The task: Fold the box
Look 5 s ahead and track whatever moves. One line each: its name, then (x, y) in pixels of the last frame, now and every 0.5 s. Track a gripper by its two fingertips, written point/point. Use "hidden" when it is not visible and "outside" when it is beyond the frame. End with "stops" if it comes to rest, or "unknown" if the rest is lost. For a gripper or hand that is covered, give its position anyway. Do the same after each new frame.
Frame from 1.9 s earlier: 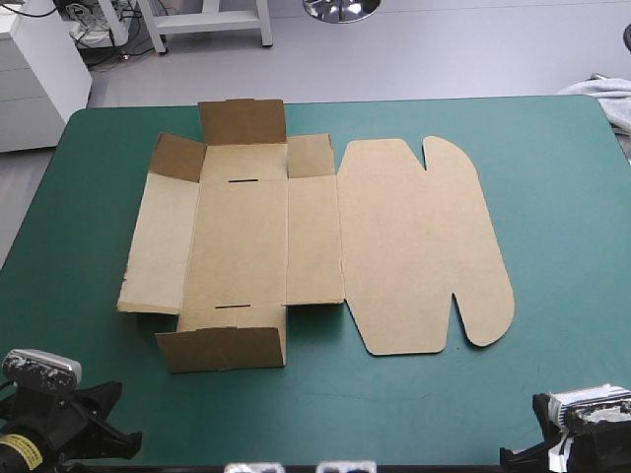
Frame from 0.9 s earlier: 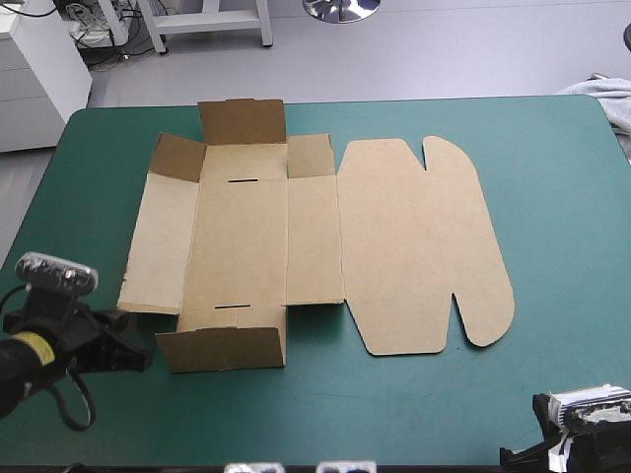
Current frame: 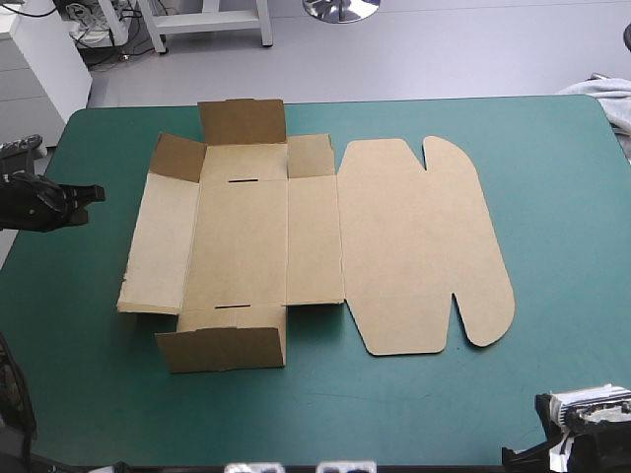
brown cardboard box: (315, 239) (315, 239) (315, 239) (315, 239) (315, 239) (315, 239) (317, 239) (317, 239) (314, 260) (315, 285) (360, 318)
left gripper: (87, 212)/(87, 220) (109, 230)/(101, 239) (131, 248)/(115, 258) (138, 247)/(119, 259) (134, 250)/(116, 261) (157, 255)/(134, 265) (176, 254)/(160, 260) (176, 250)/(170, 253) (190, 221)/(186, 221) (213, 192)/(211, 189) (290, 201)/(290, 196)

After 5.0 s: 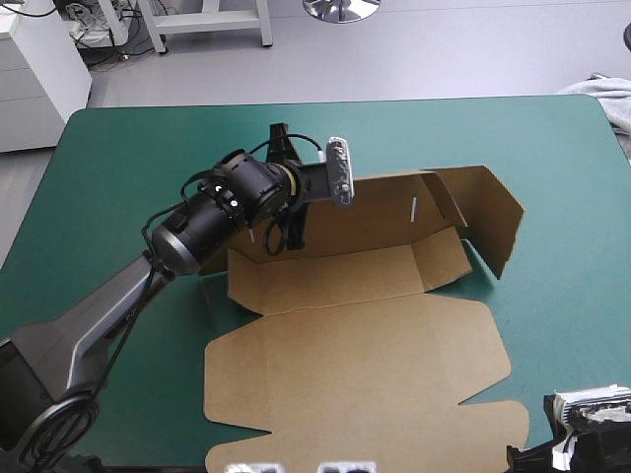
brown cardboard box: (359, 317) (375, 327) (386, 332) stops
left gripper: (288, 200)/(288, 195) (318, 211)/(318, 206) (335, 215)/(335, 210) (338, 216)/(338, 211) (338, 216)/(338, 211) (336, 215)/(336, 210) (334, 215)/(334, 210) (332, 215)/(332, 210) (330, 216)/(330, 211) (333, 214)/(333, 209) (335, 212)/(335, 207)
right gripper: (545, 400)/(551, 398) (545, 399)/(550, 397) (553, 355)/(558, 352) (546, 279)/(551, 276) (526, 199)/(531, 199) (507, 162)/(511, 165) (505, 181)/(510, 189) (526, 195)/(531, 203) (552, 210)/(557, 216) (540, 193)/(548, 205) (535, 213)/(540, 225)

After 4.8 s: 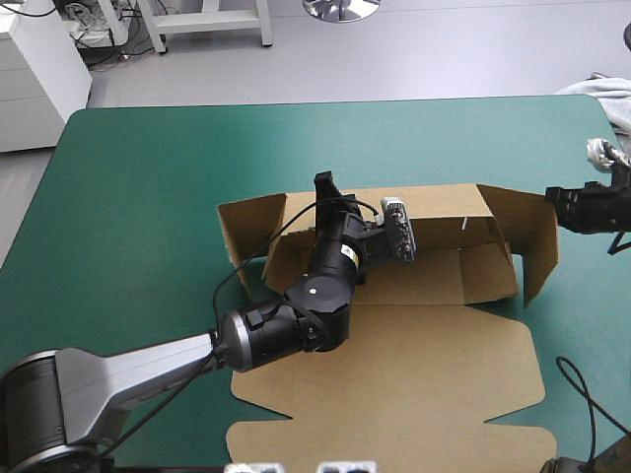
brown cardboard box: (386, 329) (385, 328) (383, 328) (382, 329) (382, 329) (386, 326) (387, 326) (387, 326) (387, 325) (379, 326) (370, 326)
left gripper: (334, 212)/(334, 207) (335, 212)/(335, 207) (340, 211)/(340, 206) (344, 210)/(344, 205) (348, 210)/(348, 205) (351, 212)/(351, 204) (357, 221)/(357, 200) (380, 230)/(382, 208) (403, 239)/(407, 216) (314, 210)/(319, 194) (223, 179)/(229, 171)
right gripper: (544, 203)/(549, 216) (520, 230)/(524, 242) (496, 241)/(506, 255) (473, 252)/(489, 268) (459, 246)/(479, 262) (471, 234)/(486, 244) (473, 233)/(484, 240) (475, 233)/(485, 238) (478, 232)/(486, 236) (465, 225)/(472, 229) (451, 219)/(457, 222)

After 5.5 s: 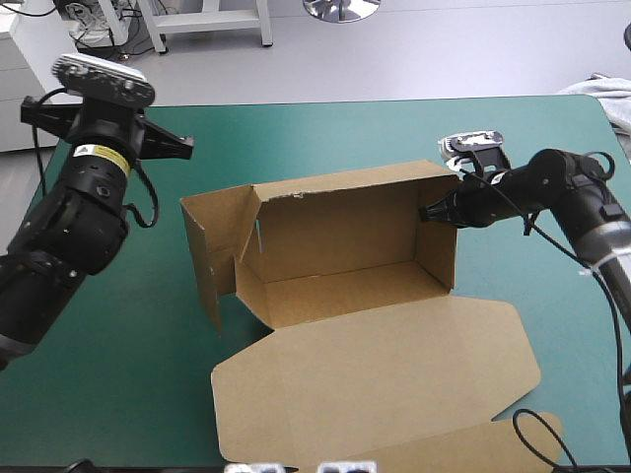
brown cardboard box: (361, 326) (361, 326) (362, 325) (362, 325) (363, 325) (363, 325) (362, 324) (355, 308) (344, 280) (333, 255) (330, 251)
left gripper: (131, 148)/(138, 148) (116, 168)/(122, 168) (101, 188)/(107, 188) (100, 194)/(105, 194) (101, 196)/(106, 196) (102, 197)/(107, 197) (102, 198)/(107, 198) (111, 193)/(114, 192) (127, 185)/(128, 181) (163, 169)/(163, 165) (204, 162)/(204, 158)
right gripper: (437, 212)/(443, 215) (427, 211)/(436, 213) (417, 210)/(430, 211) (425, 182)/(442, 183) (437, 148)/(459, 149) (438, 162)/(462, 161) (421, 206)/(446, 202) (416, 207)/(437, 204) (420, 177)/(433, 178) (421, 151)/(430, 154) (408, 141)/(416, 144)

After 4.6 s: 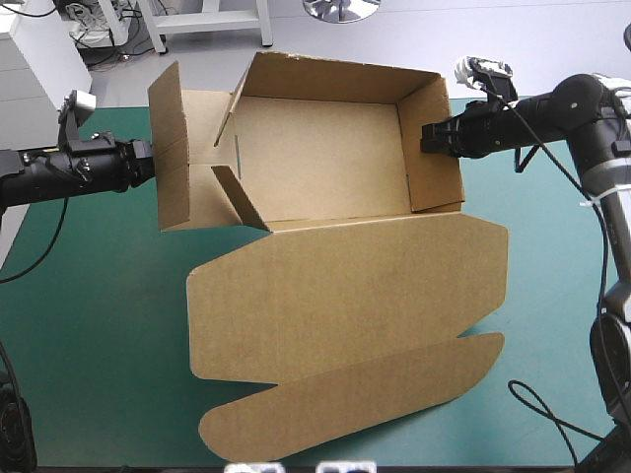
brown cardboard box: (330, 251) (331, 249) (333, 244) (328, 254) (309, 270) (292, 281) (309, 301) (309, 330) (308, 340) (311, 341) (314, 343)
left gripper: (175, 165)/(175, 161) (209, 161)/(209, 157) (231, 160)/(231, 155) (233, 166)/(233, 160) (218, 177)/(218, 171) (200, 184)/(201, 179) (210, 209)/(210, 205) (223, 239)/(218, 238) (229, 250)/(222, 250) (241, 254)/(220, 251) (251, 251)/(215, 245)
right gripper: (421, 147)/(430, 150) (408, 139)/(416, 142) (405, 131)/(413, 134) (396, 141)/(404, 143) (376, 158)/(383, 160) (365, 171)/(371, 172) (384, 194)/(390, 195) (383, 233)/(390, 233) (383, 249)/(390, 249) (379, 247)/(397, 245) (379, 228)/(407, 223)

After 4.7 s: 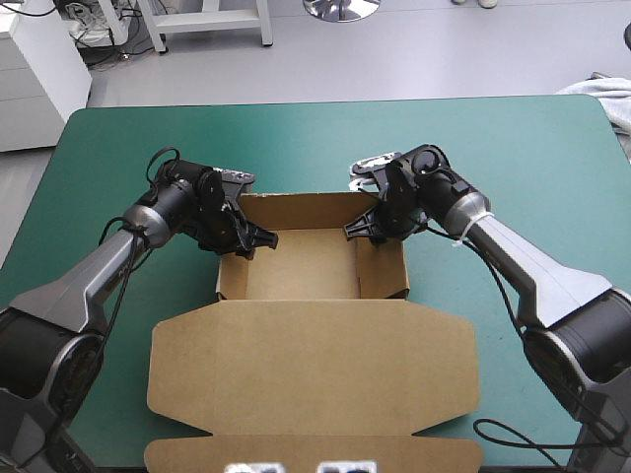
brown cardboard box: (314, 343) (314, 343) (314, 343) (314, 343) (314, 343) (314, 343) (331, 336) (377, 258) (491, 234) (521, 279) (542, 298)
left gripper: (251, 258)/(217, 253) (250, 244)/(213, 238) (205, 185)/(171, 185) (155, 275)/(143, 276) (120, 371)/(127, 372) (132, 387)/(139, 389) (136, 388)/(143, 390) (137, 388)/(143, 390) (137, 388)/(143, 390) (129, 385)/(135, 387) (126, 385)/(132, 387)
right gripper: (376, 243)/(403, 239) (381, 214)/(411, 209) (383, 177)/(416, 173) (384, 198)/(415, 196) (382, 229)/(410, 227) (385, 257)/(407, 251) (394, 248)/(404, 245) (457, 179)/(464, 178) (589, 167)/(596, 168) (619, 220)/(621, 222) outside

